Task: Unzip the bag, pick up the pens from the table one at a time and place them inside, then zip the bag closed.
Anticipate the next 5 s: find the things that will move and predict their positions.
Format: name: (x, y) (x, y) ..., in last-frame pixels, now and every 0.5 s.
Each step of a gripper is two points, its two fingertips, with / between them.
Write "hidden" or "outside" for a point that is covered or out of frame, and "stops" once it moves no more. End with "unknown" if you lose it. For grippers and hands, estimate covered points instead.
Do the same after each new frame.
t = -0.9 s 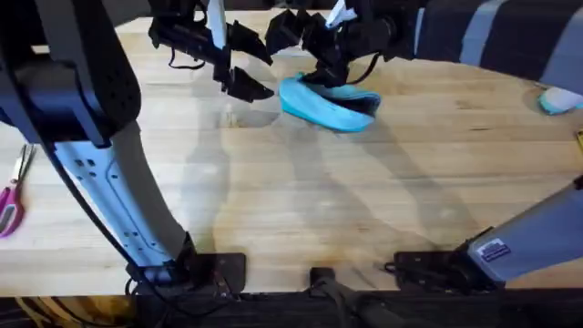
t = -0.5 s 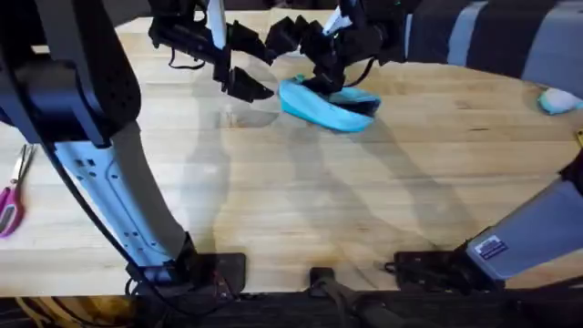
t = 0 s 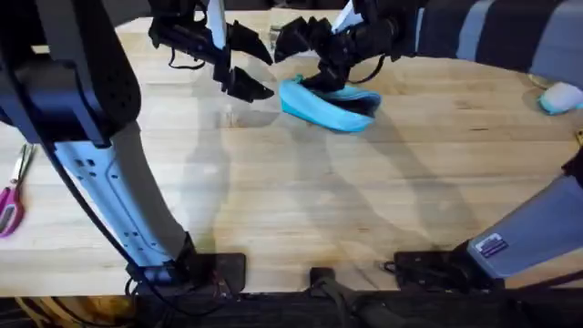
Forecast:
robot's left gripper: (273, 60)/(275, 88) (273, 60)/(275, 88) (273, 60)/(275, 88) (273, 60)/(275, 88) (273, 60)/(275, 88) (282, 57)/(284, 87) (294, 54)/(294, 87) (297, 63)/(297, 84) (297, 73)/(297, 73) stops
robot's right gripper: (280, 59)/(302, 80) (283, 61)/(299, 75) (295, 70)/(296, 70) (294, 55)/(294, 55) (287, 54)/(287, 54) (288, 45)/(288, 45) (288, 45)/(288, 45) (288, 45)/(288, 45) (291, 46)/(291, 46) (327, 55)/(327, 55) (373, 71)/(373, 71)

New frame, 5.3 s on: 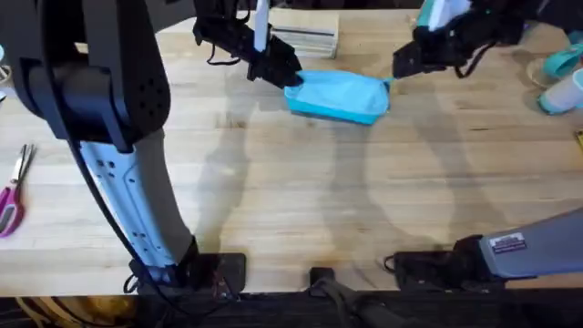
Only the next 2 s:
robot's left gripper: (305, 77)/(305, 77) (305, 78)/(305, 78) (302, 77)/(302, 77) (300, 77)/(300, 77) (298, 61)/(298, 91)
robot's right gripper: (399, 72)/(399, 72) (404, 98)/(404, 98) (401, 95)/(417, 102) (405, 58)/(445, 70) (402, 59)/(444, 69)

